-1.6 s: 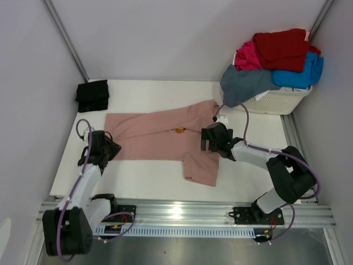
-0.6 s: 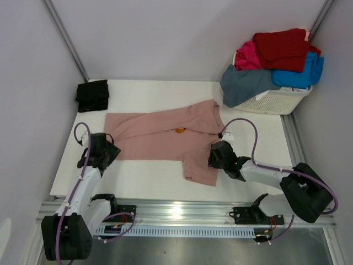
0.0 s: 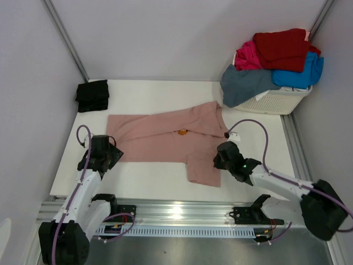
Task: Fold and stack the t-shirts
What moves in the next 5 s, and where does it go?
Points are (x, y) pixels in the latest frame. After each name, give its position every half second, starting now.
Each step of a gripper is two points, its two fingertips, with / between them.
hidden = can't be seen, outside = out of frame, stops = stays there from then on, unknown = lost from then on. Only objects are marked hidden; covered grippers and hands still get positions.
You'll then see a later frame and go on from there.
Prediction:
dusty pink t-shirt: (174, 141) (178, 143) (183, 145) (187, 146) (186, 143) (184, 140) (183, 134) (184, 133) (186, 131) stops
robot's left gripper: (115, 160)/(120, 153) (113, 165)/(120, 157) (115, 175)/(123, 168) (123, 171)/(123, 171) (122, 166)/(122, 166) (122, 152)/(122, 152) (121, 137)/(121, 137) (124, 133)/(124, 133) (127, 121)/(127, 121) (129, 121)/(129, 121) (126, 121)/(131, 117)
robot's right gripper: (215, 159)/(215, 159) (231, 162)/(231, 162) (231, 160)/(231, 160) (231, 159)/(231, 159) (232, 155)/(232, 155) (231, 142)/(231, 142) (236, 129)/(236, 129) (233, 122)/(233, 122) (234, 120)/(234, 120) (233, 118)/(233, 118) (227, 116)/(236, 118)

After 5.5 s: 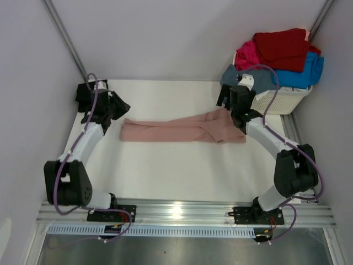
dusty pink t-shirt: (188, 129) (188, 129) (185, 129) (183, 127) (181, 125) (181, 125) (182, 125) (198, 126) (193, 128) (187, 128) (186, 127)
robot's left gripper: (124, 110)/(129, 107) (136, 126)/(141, 123) (138, 128)/(143, 126) (141, 134)/(145, 132) (140, 141)/(144, 138) (137, 135)/(141, 134) (135, 136)/(138, 135) (122, 139)/(122, 139) (132, 130)/(135, 128) (138, 140)/(141, 139) (133, 144)/(137, 142)
robot's right gripper: (222, 98)/(240, 102) (225, 119)/(229, 120) (220, 125)/(220, 125) (213, 125)/(213, 125) (210, 121)/(212, 121) (200, 109)/(204, 109) (202, 127)/(204, 128) (223, 125)/(225, 126) (212, 128)/(214, 129) (208, 129)/(210, 129) (223, 121)/(227, 122)

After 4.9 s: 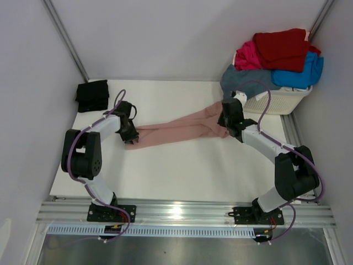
dusty pink t-shirt: (186, 127) (186, 127) (186, 127) (187, 126) (189, 125) (189, 126) (190, 126) (190, 126) (191, 126) (193, 129) (197, 135)
robot's left gripper: (133, 143)/(137, 141) (133, 142)/(136, 141) (135, 140)/(135, 140) (132, 142)/(132, 142) (130, 144)/(130, 144) (124, 140)/(124, 140) (118, 124)/(120, 123) (126, 126)/(128, 125) (128, 133)/(130, 133) (131, 134)/(132, 134) (133, 135)/(135, 135)
robot's right gripper: (221, 118)/(225, 119) (223, 132)/(227, 133) (225, 130)/(228, 131) (227, 129)/(231, 131) (230, 125)/(232, 127) (231, 125)/(242, 132) (205, 107)/(218, 111) (164, 120)/(172, 121) (138, 132)/(145, 133) (133, 141)/(138, 141) (147, 161)/(149, 161)

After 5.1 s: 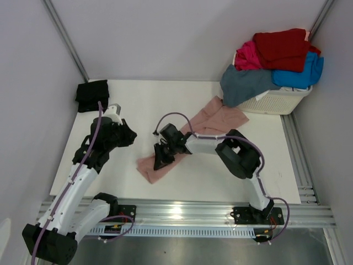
dusty pink t-shirt: (197, 135) (205, 151) (206, 153) (206, 153) (206, 153) (197, 151) (173, 146) (172, 151) stops
robot's left gripper: (134, 134)/(136, 134) (150, 125)/(152, 125) (189, 118)/(190, 118) (209, 128)/(211, 128) (209, 145)/(209, 145) (190, 142)/(190, 142) (155, 135)/(155, 135) (177, 145)/(177, 145) (171, 165)/(171, 165) (177, 175)/(177, 175) (178, 188)/(178, 188)
robot's right gripper: (155, 169)/(156, 169) (190, 199)/(193, 198) (194, 164)/(205, 158) (209, 163)/(219, 160) (210, 162)/(220, 160) (209, 161)/(219, 159) (202, 162)/(213, 159) (193, 137)/(205, 136) (181, 114)/(186, 114) (179, 117)/(185, 117) (178, 113)/(179, 113)

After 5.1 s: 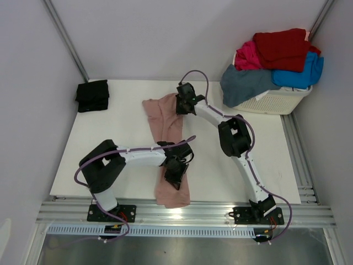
dusty pink t-shirt: (169, 149) (176, 148) (176, 148) (176, 148) (176, 148) (176, 148) (174, 150) stops
robot's left gripper: (179, 189)/(179, 189) (186, 196)/(186, 196) (186, 168)/(187, 168) (152, 139)/(155, 139) (146, 142)/(148, 142) (145, 143)/(147, 143) (144, 145)/(147, 145) (142, 145)/(145, 145) (142, 146)/(144, 146) (141, 148)/(144, 148) (139, 149)/(141, 149)
robot's right gripper: (178, 113)/(179, 113) (182, 107)/(184, 108) (180, 105)/(189, 106) (183, 110)/(192, 112) (187, 112)/(190, 112) (184, 113)/(184, 113) (164, 109)/(164, 109) (154, 114)/(154, 114) (148, 121)/(148, 121) (145, 129)/(148, 126) (147, 121)/(155, 116)

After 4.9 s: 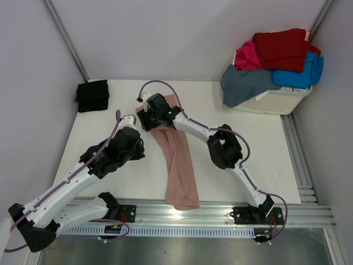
dusty pink t-shirt: (174, 151) (174, 151) (174, 151) (174, 151) (173, 150) (171, 148) (169, 146) stops
robot's right gripper: (144, 128)/(152, 122) (161, 107)/(169, 105) (166, 111)/(172, 110) (174, 117)/(175, 116) (172, 115)/(172, 115) (162, 104)/(162, 104) (160, 104)/(162, 104) (161, 105)/(167, 105) (160, 109)/(165, 109) (162, 112)/(162, 111) (158, 112)/(158, 112)

